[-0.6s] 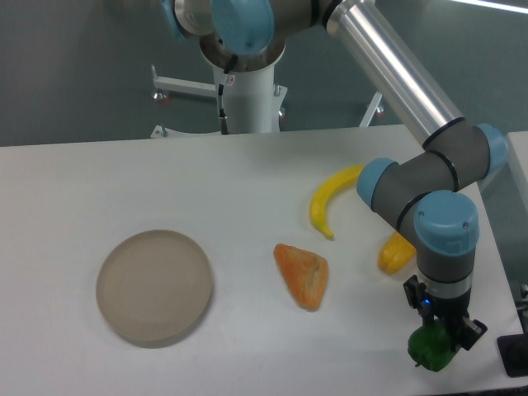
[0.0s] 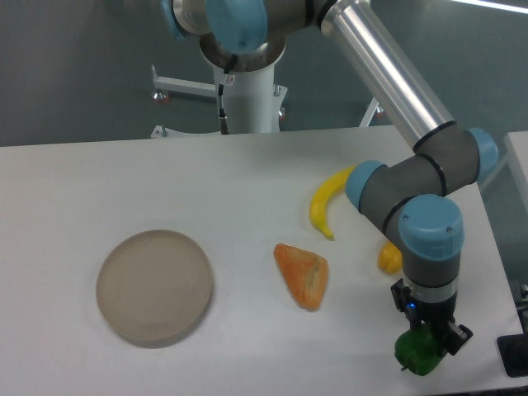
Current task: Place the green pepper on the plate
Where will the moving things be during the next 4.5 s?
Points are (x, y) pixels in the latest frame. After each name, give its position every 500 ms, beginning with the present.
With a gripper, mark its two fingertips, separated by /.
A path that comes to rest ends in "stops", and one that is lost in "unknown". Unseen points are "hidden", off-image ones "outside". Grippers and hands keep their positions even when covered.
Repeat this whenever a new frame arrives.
green pepper: (419, 350) (360, 325) (283, 299) (201, 282) (166, 278) (162, 275) (162, 275) (165, 273) stops
gripper: (441, 346)/(426, 334) (408, 337)/(392, 325) (297, 285)/(282, 278) (206, 273)/(190, 267) (175, 268)/(160, 262) (174, 268)/(159, 262) (174, 269)/(158, 263) (184, 271)/(147, 256) (189, 270)/(148, 251) (273, 258)/(232, 237)

